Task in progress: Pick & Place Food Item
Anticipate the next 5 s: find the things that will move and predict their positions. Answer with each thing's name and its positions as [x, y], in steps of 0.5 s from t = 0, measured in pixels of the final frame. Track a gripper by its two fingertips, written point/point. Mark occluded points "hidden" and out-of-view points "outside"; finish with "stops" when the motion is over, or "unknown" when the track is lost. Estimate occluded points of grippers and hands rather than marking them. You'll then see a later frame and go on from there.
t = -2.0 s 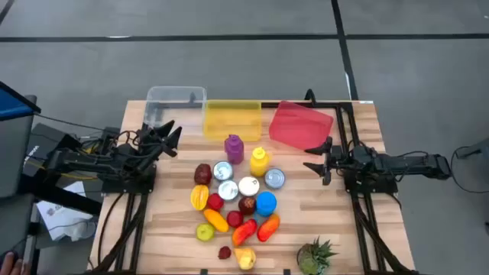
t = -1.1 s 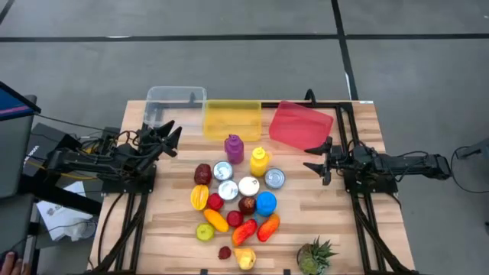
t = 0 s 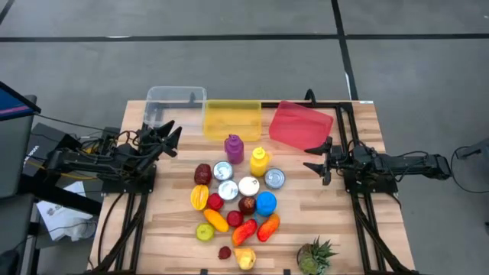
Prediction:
robot's left gripper: [175, 122]/[182, 128] [175, 122]/[182, 128] [175, 122]/[182, 128] [196, 154]/[194, 171] [200, 156]/[198, 173] [200, 158]/[197, 174] [201, 158]/[199, 175] stops
robot's right gripper: [303, 163]/[304, 151] [303, 163]/[304, 151] [303, 163]/[304, 151] [303, 163]/[304, 151] [303, 161]/[304, 150] [303, 158]/[305, 148] [304, 155]/[305, 145] [286, 153]/[289, 139] [258, 158]/[261, 143] [254, 160]/[256, 145] [262, 161]/[265, 145]

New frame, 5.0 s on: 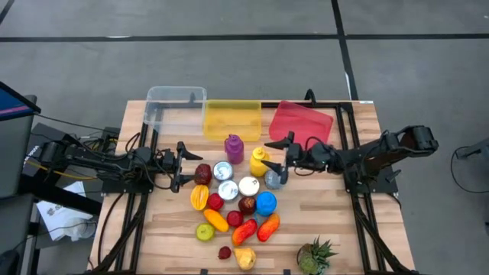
robot's right gripper: [261, 160]/[265, 145] [262, 157]/[265, 143] [259, 155]/[263, 141] [258, 159]/[260, 146] [251, 159]/[254, 146] [251, 157]/[254, 144] [252, 156]/[255, 143] [252, 159]/[255, 146] stops

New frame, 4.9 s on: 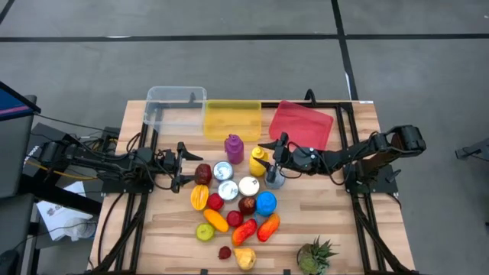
yellow squeeze bottle: [259, 162] [258, 162] [259, 161] [270, 151] [277, 136] [283, 122] [288, 107] [286, 108] [285, 110] stops
robot's right gripper: [253, 157]/[258, 146] [255, 153]/[256, 150] [256, 152]/[257, 151] [270, 145]/[271, 143] [287, 124]/[288, 122] [295, 105]/[297, 104] [289, 95]/[290, 94] [286, 95]/[288, 94] [286, 97]/[287, 96] [286, 97]/[287, 96] [282, 101]/[287, 98]

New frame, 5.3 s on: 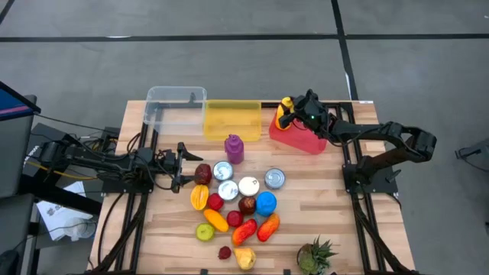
robot's right gripper: [280, 103]/[288, 97] [279, 104]/[288, 97] [275, 107]/[284, 99] [275, 162]/[276, 149] [276, 194]/[273, 181] [271, 199]/[269, 185] [283, 206]/[283, 193] [286, 210]/[286, 195] [284, 211]/[286, 193] [275, 214]/[278, 195] [271, 210]/[276, 192]

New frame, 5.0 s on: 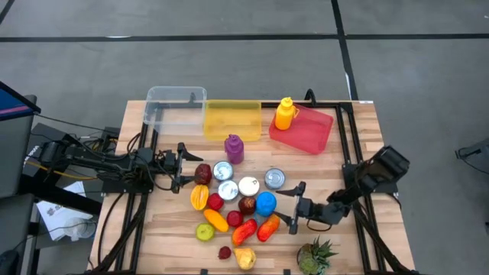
blue squeeze bottle: [266, 204] [266, 204] [266, 204] [266, 204] [266, 204] [265, 204] [270, 197] [274, 189] [279, 178] [287, 150] [288, 136]
robot's right gripper: [271, 210]/[276, 192] [270, 208]/[274, 190] [267, 207]/[270, 189] [263, 207]/[266, 188] [260, 206]/[263, 189] [261, 205]/[263, 195] [261, 205]/[263, 195] [266, 203]/[268, 192] [275, 174]/[280, 164] [278, 145]/[286, 138] [279, 130]/[287, 124]

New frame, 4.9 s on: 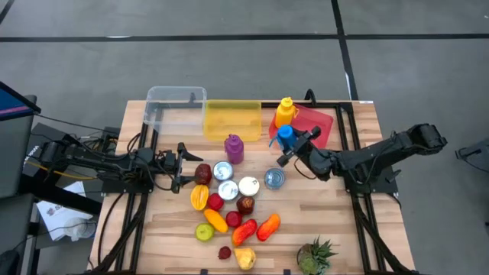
blue squeeze bottle: [287, 139] [292, 125] [303, 120] [311, 116] [317, 114] [319, 117] [320, 120] stops
robot's right gripper: [278, 133]/[286, 126] [285, 118]/[294, 113] [297, 110]/[307, 108] [308, 106]/[317, 106] [315, 101]/[325, 102] [320, 109]/[329, 111] [321, 110]/[330, 112] [316, 111]/[327, 112] [314, 112]/[327, 112] [315, 110]/[330, 112] [316, 107]/[332, 109]

